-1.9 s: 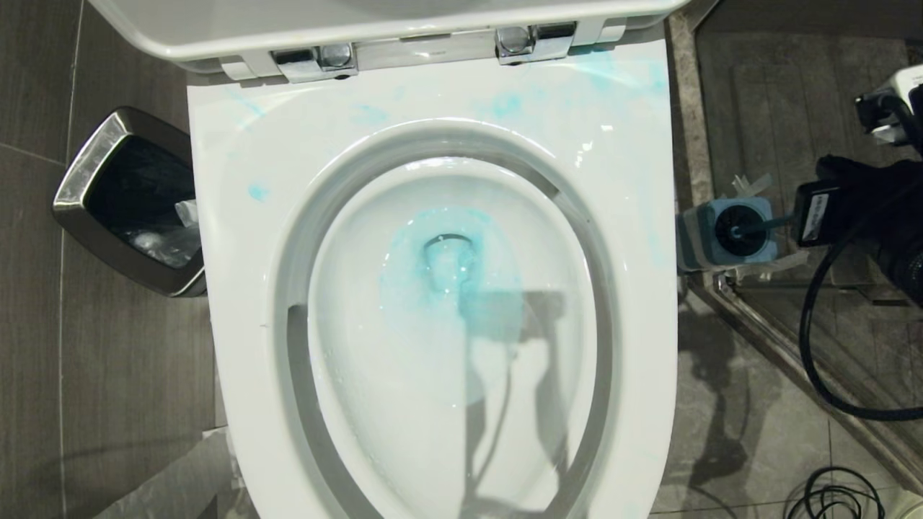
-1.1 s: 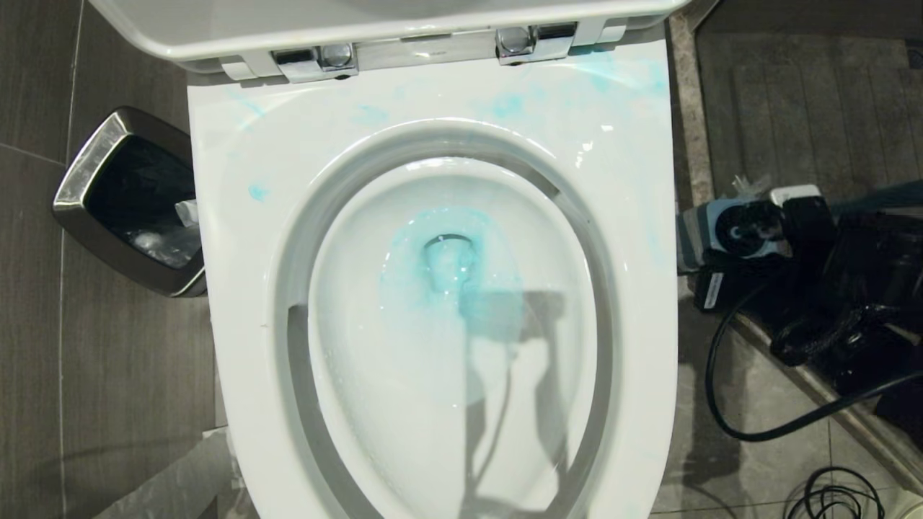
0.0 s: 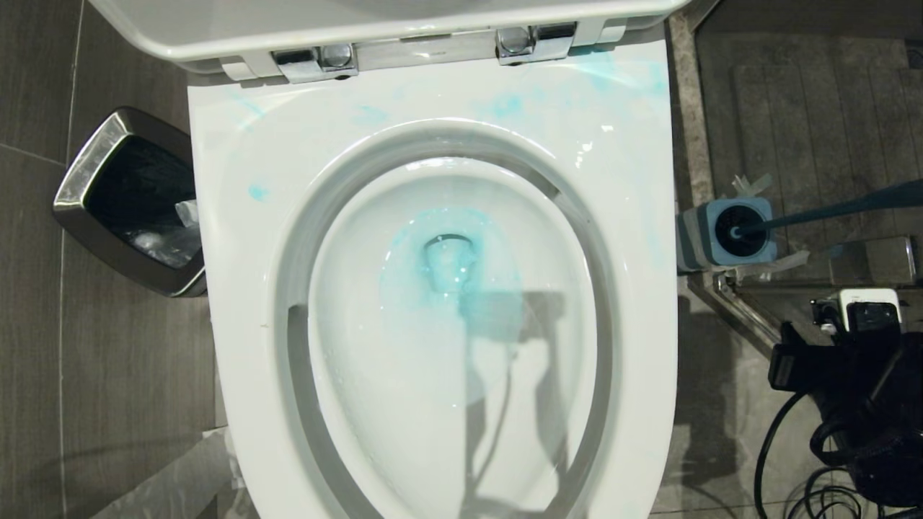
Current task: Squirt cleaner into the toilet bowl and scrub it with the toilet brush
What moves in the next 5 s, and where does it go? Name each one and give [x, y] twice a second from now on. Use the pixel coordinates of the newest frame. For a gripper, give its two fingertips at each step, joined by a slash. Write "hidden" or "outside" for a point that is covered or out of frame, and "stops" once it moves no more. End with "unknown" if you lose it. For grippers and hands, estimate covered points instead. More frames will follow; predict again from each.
toilet brush with blue handle: [816, 216] [816, 216] [816, 216] [817, 214] [818, 207] [820, 199] [829, 184] [844, 147] [838, 86] [833, 80] [840, 91]
robot's right gripper: [788, 334]/[829, 336] [758, 277]/[832, 272] [754, 216]/[840, 205] [766, 180]/[862, 169] [803, 171]/[841, 165] [830, 179]/[850, 177] [883, 145]/[906, 143] [918, 61]/outside outside outside outside

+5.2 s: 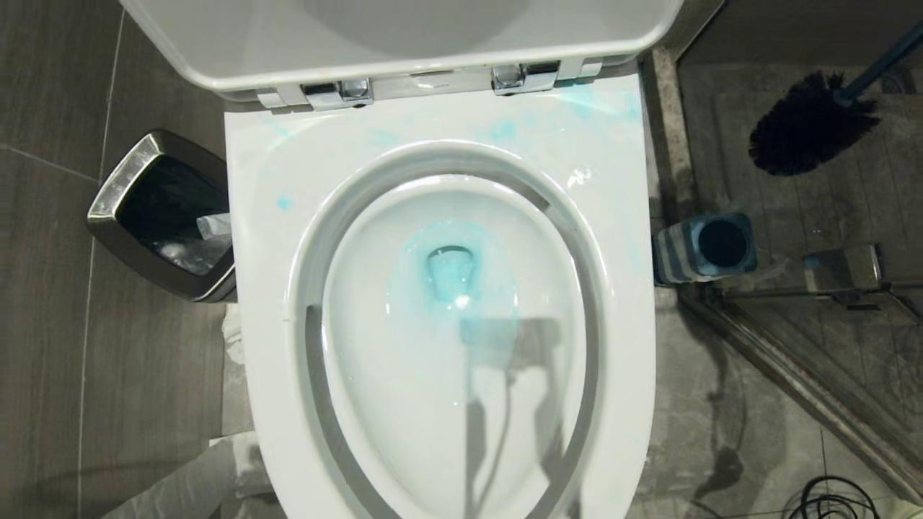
toilet brush with blue handle: [842, 95] [844, 97] [813, 96] [728, 110] [645, 138] [577, 171] [510, 203] [467, 239] [454, 268] [443, 268] [433, 249]
robot's right gripper: outside outside outside outside [668, 8]/[686, 8] [539, 147]/[555, 145] [488, 194]/[500, 192] [455, 230]/[464, 228] [447, 248]/[455, 245] [443, 268]/[451, 264] [422, 222]/[432, 218]

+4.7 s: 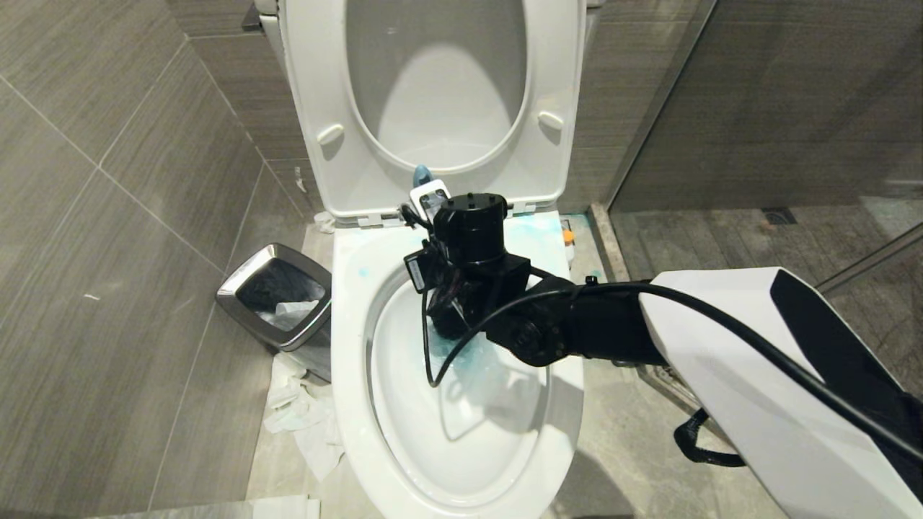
toilet brush with blue handle: [437, 255] [429, 243] [434, 258] [441, 272] [450, 237] [429, 232] [388, 298] [424, 355] [513, 281] [494, 230] [421, 235]
robot's right gripper: [429, 241]/[438, 238] [420, 228]/[430, 224] [435, 265]/[443, 262] [436, 256]/[445, 253] [445, 221]/[454, 218] [424, 216]/[434, 214] [381, 274]/[391, 269] [424, 348]/[434, 341] [506, 269]/[516, 265] [488, 215]/[498, 212] [421, 223]/[431, 220]

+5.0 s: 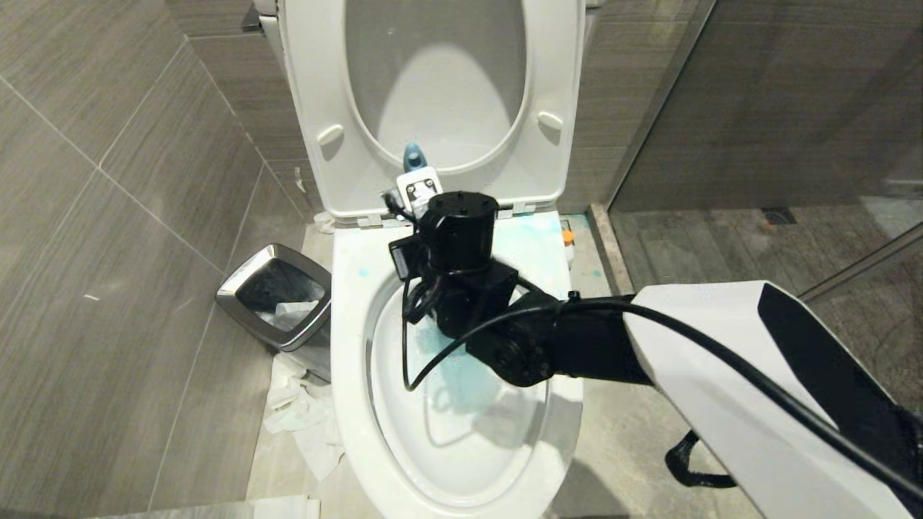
toilet brush with blue handle: [421, 235] [385, 295] [419, 347] [475, 289] [451, 252] [397, 256] [391, 325] [464, 303] [496, 243] [454, 268] [453, 291]
robot's right gripper: [421, 223]/[431, 220] [376, 277]/[385, 273] [408, 342]/[418, 336] [471, 269]/[481, 266] [461, 216]/[470, 214] [387, 236]/[398, 233] [374, 322]/[385, 317] [460, 289]/[471, 285] [489, 226]/[500, 224] [450, 253]/[460, 251] [449, 288]/[457, 285]

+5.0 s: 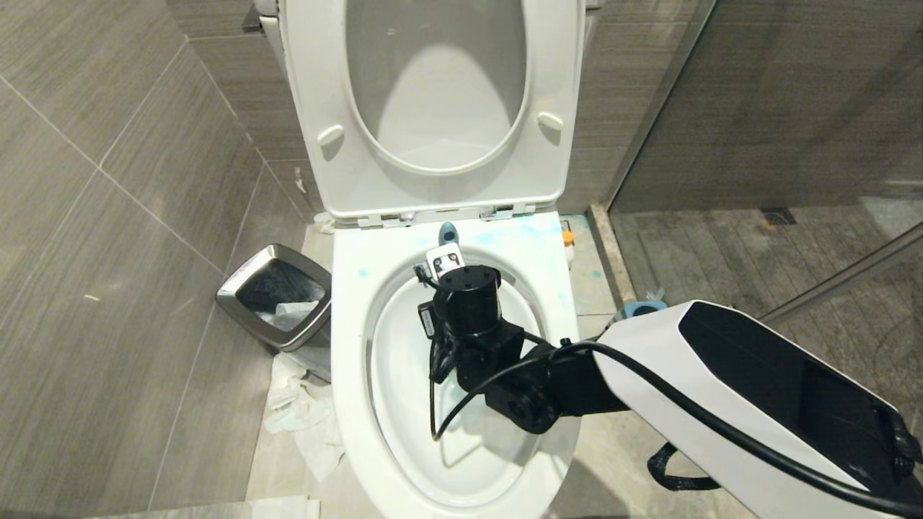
toilet brush with blue handle: [453, 291] [447, 243] [446, 255] [445, 272] [444, 288] [472, 210] [500, 132] [538, 76] [581, 87] [676, 114] [760, 156]
robot's right gripper: [449, 288]/[457, 285] [437, 232]/[447, 230] [439, 251]/[448, 248] [445, 285]/[453, 283] [439, 282]/[447, 280] [431, 219]/[441, 217] [480, 86]/[494, 85] outside outside [691, 46]/[708, 44] [756, 152]/[769, 151]

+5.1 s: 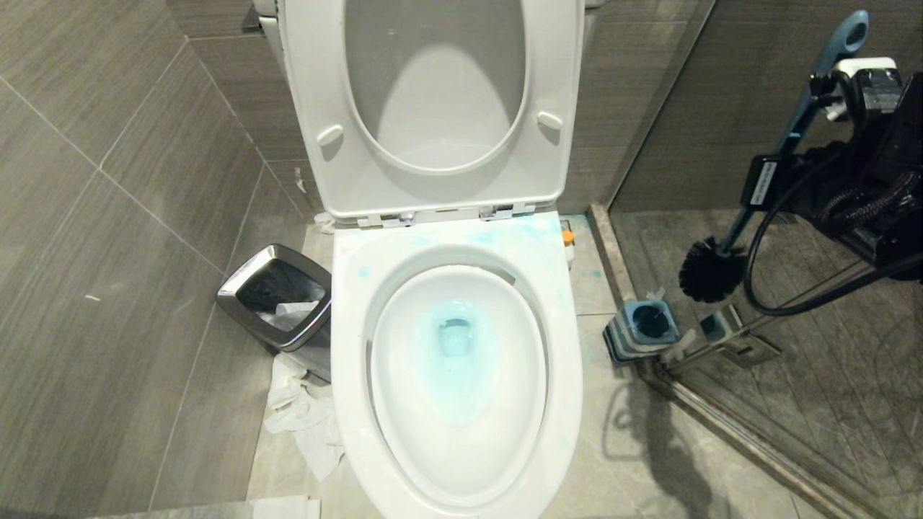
toilet brush with blue handle: [772, 161] [760, 222] [723, 240] [691, 261] [683, 277] [679, 288] [682, 292] stops
robot's right gripper: [763, 164]/[776, 164] [757, 216]/[768, 217] [722, 231]/[731, 231] [692, 245]/[700, 246] [677, 273]/[684, 273] [673, 288]/[681, 288] [671, 286]/[710, 286] [686, 311]/[744, 306] [745, 279]/[801, 272] [869, 227]/[871, 227] outside

